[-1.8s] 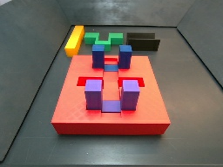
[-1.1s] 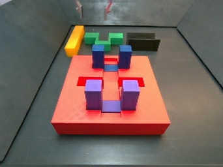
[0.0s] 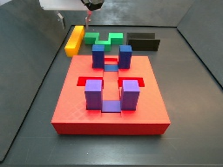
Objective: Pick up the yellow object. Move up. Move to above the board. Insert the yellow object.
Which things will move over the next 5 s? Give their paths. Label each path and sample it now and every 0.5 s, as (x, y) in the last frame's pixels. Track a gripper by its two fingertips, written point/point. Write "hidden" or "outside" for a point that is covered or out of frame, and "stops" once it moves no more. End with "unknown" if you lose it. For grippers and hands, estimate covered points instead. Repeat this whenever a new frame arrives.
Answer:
yellow rectangular bar: (75, 40) (75, 40) (75, 40) (75, 40) (75, 40) (75, 40) (75, 40) (75, 40) (73, 40) (71, 39) (70, 36)
gripper: (86, 28)/(65, 28) (86, 32)/(65, 32) (83, 35)/(63, 34) (82, 38)/(61, 37) (82, 42)/(62, 40) (82, 41)/(62, 40) (81, 41)/(61, 39) (81, 41)/(61, 39) (76, 40)/(67, 39) stops

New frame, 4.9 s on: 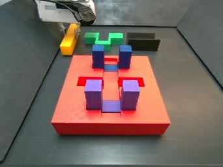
yellow rectangular bar: (70, 38) (69, 31) (69, 24) (65, 6) hidden hidden hidden hidden (118, 7) (132, 24) (123, 43)
gripper: (75, 38)/(66, 37) (74, 38)/(65, 38) (74, 25)/(64, 25) outside outside outside outside outside outside (139, 22)/(120, 22) (130, 41)/(113, 40)

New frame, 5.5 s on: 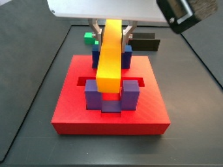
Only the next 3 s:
yellow rectangular bar: (111, 53) (109, 58) (113, 60) (113, 65) (112, 71) (111, 77) (111, 81)
gripper: (120, 50)/(102, 49) (117, 56)/(101, 55) (120, 57)/(103, 56) (122, 60)/(105, 59) (119, 66)/(103, 65) (117, 74)/(102, 73) (118, 78)/(103, 77)

